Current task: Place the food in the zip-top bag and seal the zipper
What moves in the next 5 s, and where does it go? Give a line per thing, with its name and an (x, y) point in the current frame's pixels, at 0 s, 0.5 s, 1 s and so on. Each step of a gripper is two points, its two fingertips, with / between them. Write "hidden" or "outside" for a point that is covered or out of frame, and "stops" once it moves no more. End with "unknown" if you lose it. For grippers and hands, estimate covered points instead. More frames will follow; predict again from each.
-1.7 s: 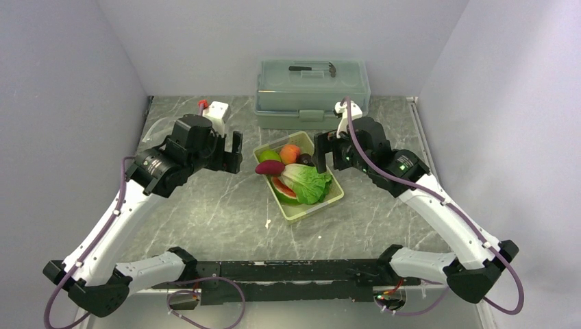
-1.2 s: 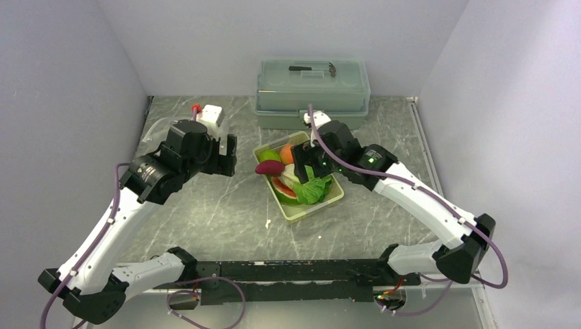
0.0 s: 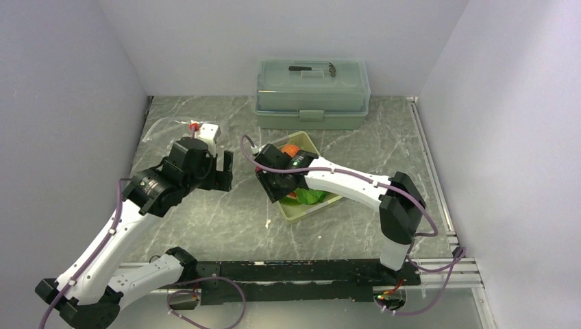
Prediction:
pale green basket: (299, 175) (299, 175) (300, 175) (314, 178) (344, 180) (352, 179) stops
orange peach: (290, 154) (290, 154) (289, 152) (307, 155) (341, 157) (349, 157) (350, 157) (350, 157) (350, 157) hidden hidden
purple sweet potato: (270, 168) hidden hidden hidden hidden hidden hidden (328, 164) hidden hidden hidden
green lettuce head: (306, 183) (307, 183) (307, 182) (320, 187) (348, 189) (356, 188) stops
watermelon slice: (284, 190) (286, 190) (288, 189) (300, 191) (329, 193) (336, 191) stops
dark plum: hidden (306, 162) (306, 160) (322, 164) (354, 168) (363, 168) hidden hidden hidden hidden hidden
robot's left gripper: (202, 171)/(231, 176) (203, 170)/(232, 175) (203, 171)/(232, 176) (207, 171)/(235, 176) (209, 170)/(237, 175) (210, 171)/(238, 175) (208, 165)/(237, 169) (188, 149)/(217, 148) (180, 146)/(200, 142) (150, 124)/(175, 115) (136, 125)/(161, 116)
robot's right gripper: (272, 199)/(280, 194) (276, 200)/(280, 198) (279, 199)/(280, 198) (298, 201)/(299, 201) (323, 195)/(323, 195) (325, 194)/(330, 193) (316, 184)/(336, 181) (312, 174)/(337, 170) (310, 176)/(336, 170) (311, 179)/(338, 172) (313, 182)/(339, 174)

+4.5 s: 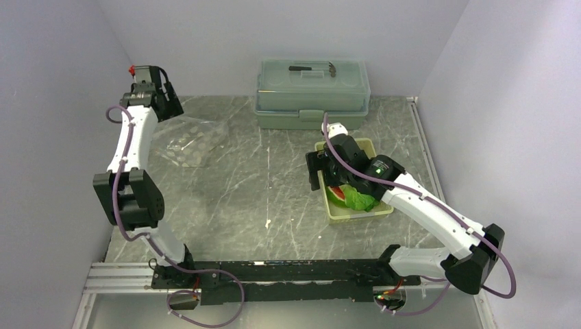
clear zip-top bag: (186, 141) (186, 141) (186, 141) (196, 144) (206, 147) (209, 148) (209, 148) (210, 148) (212, 146) (209, 146) (206, 150)
robot's left gripper: (149, 123)/(174, 115) (136, 125)/(160, 116) (147, 129)/(169, 120) (166, 137)/(182, 129) (176, 129)/(180, 126) (175, 133)/(186, 126) (172, 139)/(186, 129) (185, 143)/(193, 135) (192, 134)/(192, 134) (187, 127)/(187, 127) (203, 125)/(203, 125)
robot's right gripper: (311, 179)/(338, 172) (313, 182)/(339, 174) (313, 182)/(340, 175) (312, 184)/(339, 176) (312, 186)/(338, 179) (311, 187)/(336, 180) (310, 187)/(336, 181) (310, 188)/(336, 182) (309, 189)/(335, 182) (305, 189)/(330, 182) (286, 182)/(311, 173)

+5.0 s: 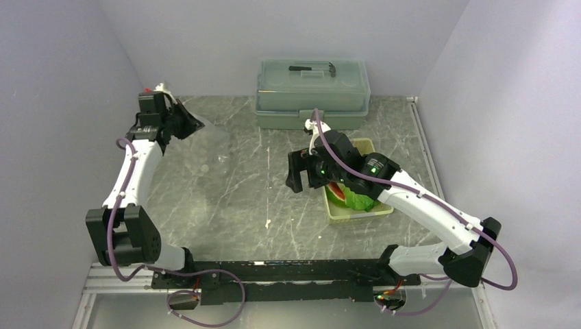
clear zip-top bag: (205, 150) (219, 156) (231, 165) (239, 177) (250, 187) (254, 191) (257, 192) (265, 185) (269, 186) (270, 190) (275, 191)
robot's left gripper: (202, 125)/(202, 125) (220, 131)/(220, 131) (225, 135)/(225, 135) (233, 145)/(233, 145) (245, 154)/(245, 154) (249, 156)/(249, 156) (248, 158)/(248, 158) (248, 159)/(248, 159) (249, 161)/(249, 161) (252, 164)/(252, 164) (245, 164)/(260, 157)
robot's right gripper: (287, 182)/(312, 173) (280, 175)/(305, 167) (274, 167)/(300, 160) (254, 163)/(279, 157) (244, 166)/(267, 160) (243, 169)/(263, 164) (244, 172)/(263, 168) (244, 175)/(260, 172) (249, 174)/(259, 171) (254, 173)/(254, 173) (261, 175)/(262, 175)

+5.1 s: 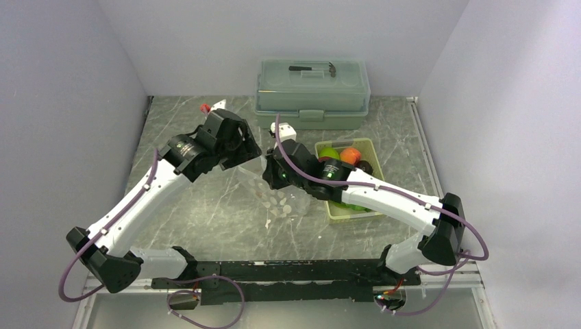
clear zip-top bag: (277, 191) (279, 189) (277, 189) (279, 191) (281, 193) (280, 194) (279, 193) (276, 191) (266, 189) (252, 181) (251, 186)
robot's left gripper: (241, 159)/(260, 151) (228, 161)/(248, 152) (236, 175)/(252, 166) (240, 184)/(255, 177) (240, 186)/(255, 178) (239, 189)/(254, 182) (243, 190)/(250, 187) (246, 190)/(246, 190) (238, 184)/(238, 184) (235, 172)/(235, 172) (238, 178)/(238, 178)
robot's right gripper: (265, 175)/(265, 175) (270, 176)/(271, 176) (272, 178)/(273, 178) (272, 180)/(272, 179) (274, 185)/(274, 184) (272, 185)/(273, 185) (271, 186)/(271, 186) (272, 185)/(272, 184) (263, 189)/(281, 176) (258, 175)/(281, 162) (262, 172)/(282, 164)

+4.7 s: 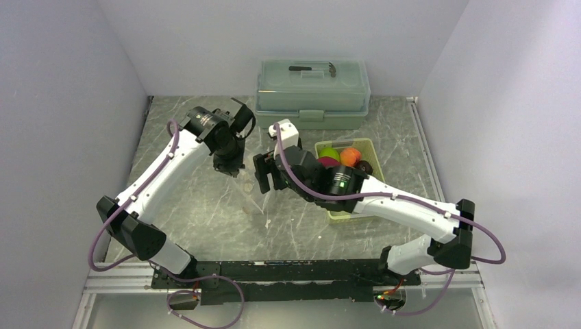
clear zip-top bag: (250, 185) (252, 186) (251, 181) (250, 174) (249, 168) (250, 172) (248, 178) (244, 182) (239, 181) stops
robot's left gripper: (236, 175)/(236, 175) (238, 178)/(238, 178) (237, 177)/(237, 177) (222, 166)/(222, 166) (213, 155)/(213, 155) (215, 157)/(215, 157) (220, 161)/(220, 161) (224, 162)/(224, 162) (224, 159)/(224, 159) (211, 144)/(211, 144) (217, 155)/(217, 155)
robot's right gripper: (257, 173)/(281, 162) (263, 172)/(282, 165) (270, 172)/(275, 171) (279, 169)/(280, 169) (280, 169)/(280, 169) (270, 166)/(270, 166) (263, 168)/(268, 168) (263, 160)/(274, 158) (285, 155)/(301, 152) (314, 158)/(339, 156) (330, 155)/(355, 157)

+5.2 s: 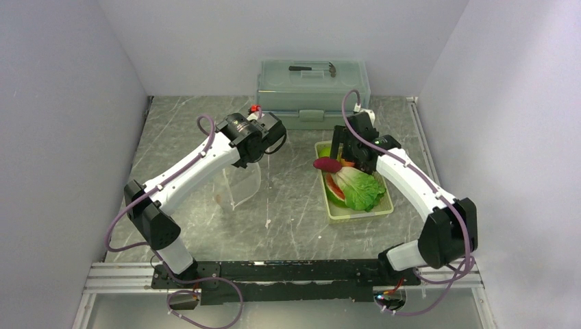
orange peach: (350, 157) (350, 157) (350, 158) (351, 156) (353, 144) (337, 136) (302, 154) (286, 162) (277, 168) (269, 176) (265, 179)
green lime: (330, 156) (330, 156) (330, 156) (332, 157) (341, 157) (350, 156) hidden hidden hidden hidden (342, 156)
clear zip-top bag: (238, 181) (238, 183) (237, 185) (235, 186) (234, 186) (236, 186) (246, 184) (257, 183) (263, 182) (267, 180) (270, 178)
robot's left gripper: (223, 157)/(223, 157) (228, 159)/(228, 159) (227, 160)/(227, 160) (225, 162)/(225, 162) (225, 162)/(225, 162) (227, 162)/(227, 162) (232, 160)/(232, 160) (241, 159)/(241, 159) (248, 161)/(248, 161) (252, 162)/(252, 162) (253, 161)/(253, 161)
robot's right gripper: (335, 154)/(360, 157) (341, 149)/(365, 152) (341, 154)/(364, 156) (342, 156)/(363, 157) (346, 139)/(368, 142) (328, 132)/(348, 134) (297, 152)/(313, 147) (281, 164)/(294, 154) (272, 173)/(283, 160) (264, 179)/(277, 166) (258, 185)/(275, 170)

